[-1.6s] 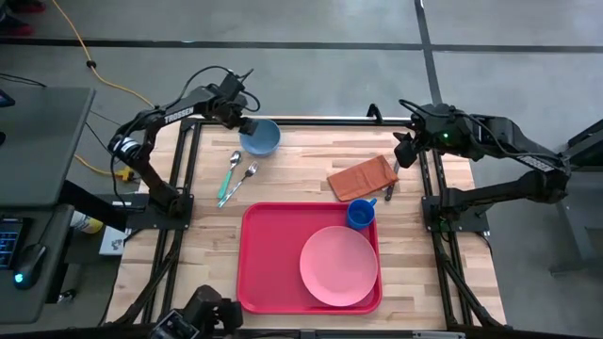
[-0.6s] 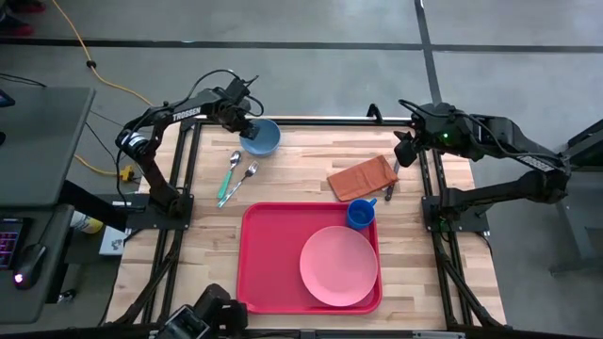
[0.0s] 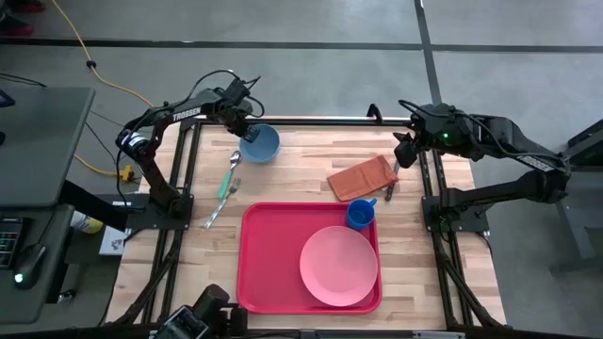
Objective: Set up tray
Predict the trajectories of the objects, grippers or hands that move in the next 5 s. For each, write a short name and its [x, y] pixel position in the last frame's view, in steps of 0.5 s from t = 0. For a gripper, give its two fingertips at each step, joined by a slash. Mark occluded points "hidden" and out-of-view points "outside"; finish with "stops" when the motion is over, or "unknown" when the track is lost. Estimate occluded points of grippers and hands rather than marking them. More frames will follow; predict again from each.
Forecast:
light blue bowl: [259, 143] [264, 146] [270, 148] [275, 151] [308, 222] [333, 247] [340, 258] [342, 263] [344, 266] [346, 269] [345, 272]
robot's left gripper: [247, 134]/[247, 134] [258, 126]/[258, 126] [262, 108]/[262, 108] [270, 129]/[270, 130] [310, 200]/[310, 200] [331, 224]/[331, 224] [334, 232]/[334, 233] [339, 240]/[339, 240] [343, 240]/[343, 243] [345, 244]/[345, 246] [345, 247]/[345, 250]
robot's right gripper: [392, 134]/[400, 126] [392, 134]/[400, 126] [392, 134]/[400, 126] [393, 136]/[401, 127] [402, 140]/[410, 130] [421, 142]/[431, 133] [426, 139]/[436, 131] stops

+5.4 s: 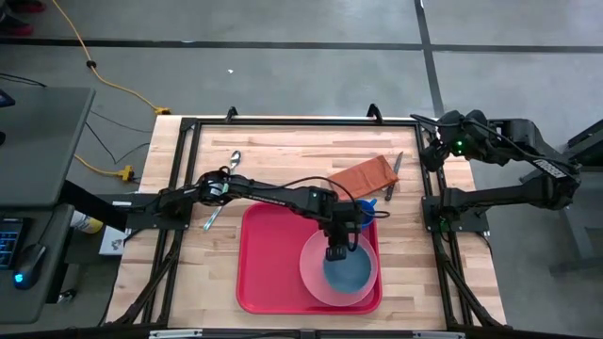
robot's left gripper: [346, 243]/[346, 247] [346, 241]/[346, 249] [347, 224]/[347, 233] [312, 164]/[313, 174] [281, 123]/[284, 133] [239, 107]/[243, 117] [221, 126]/[225, 135] [210, 126]/[215, 136] [211, 127]/[215, 137] [213, 132]/[216, 142] [215, 135]/[218, 145]
robot's right gripper: [427, 139]/[437, 131] [427, 139]/[437, 131] [427, 140]/[437, 131] [429, 138]/[440, 131] [427, 155]/[439, 152] [412, 172]/[422, 174] [398, 160]/[406, 163] [379, 161]/[387, 164] [370, 182]/[379, 184] [375, 181]/[385, 183] [384, 166]/[394, 168]

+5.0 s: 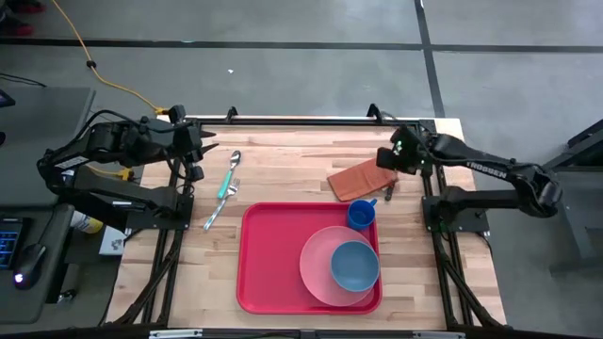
folded orange-brown napkin: [363, 178] [362, 178] [361, 178] [361, 178] [358, 179] [356, 179] [355, 180] [353, 180] [353, 178] [351, 162] [349, 147]
robot's right gripper: [384, 166]/[394, 168] [382, 157]/[392, 158] [382, 163]/[395, 164] [377, 166]/[390, 167] [373, 163]/[385, 164] [370, 168]/[382, 169] [369, 173]/[379, 173] [372, 173]/[376, 174] [374, 174]/[374, 174] [371, 159]/[371, 159] [363, 139]/[363, 139]

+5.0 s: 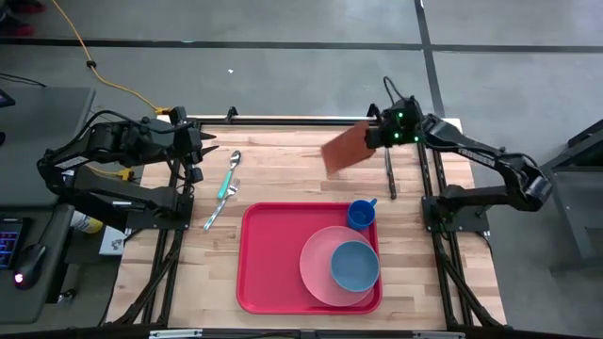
folded orange-brown napkin: [349, 147] [353, 125] [323, 137] [304, 176] [285, 214] [276, 237] [273, 249] [270, 262] [273, 270] [273, 266] [271, 260]
robot's right gripper: [363, 139]/[363, 139] [362, 116]/[362, 116] [334, 130]/[334, 130] [310, 182]/[310, 182] [294, 211]/[294, 211] [276, 232]/[276, 232] [278, 262]/[278, 262] [272, 263]/[272, 263] [276, 250]/[276, 250] [274, 240]/[274, 240] [273, 236]/[273, 236]

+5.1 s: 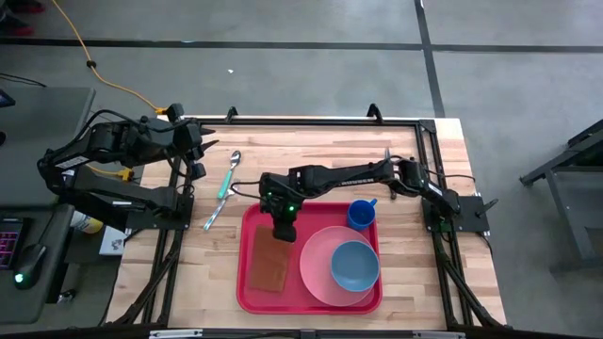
robot's left gripper: [214, 131]/[218, 141] [214, 131]/[218, 141] [214, 131]/[218, 141] [214, 131]/[218, 141] [208, 134]/[211, 144] [194, 130]/[197, 140] [192, 133]/[195, 144] stops
robot's right gripper: [274, 236]/[274, 236] [272, 230]/[273, 223] [273, 233]/[273, 232] [310, 177]/[310, 177] [388, 141]/[388, 141] [390, 180]/[390, 180] [386, 182]/[388, 182] [384, 176]/[396, 175] [386, 180]/[397, 179] stops

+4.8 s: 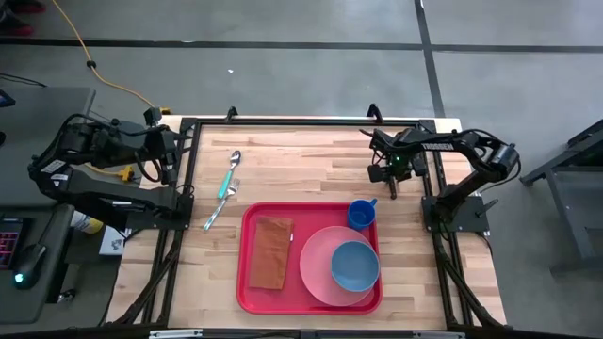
dark-handled knife: [390, 173] [390, 173] [387, 173] [380, 180] [369, 210] [340, 245] [275, 250] [258, 241] [274, 243] [278, 251] [276, 251]
robot's right gripper: [386, 181]/[394, 180] [389, 181]/[390, 181] [384, 180]/[385, 180] [380, 191]/[381, 191] [374, 219]/[375, 218] [357, 279]/[359, 278] [283, 265]/[285, 264] [255, 255]/[257, 255] [274, 257]/[276, 257] [277, 263]/[279, 263] [274, 259]/[276, 259]

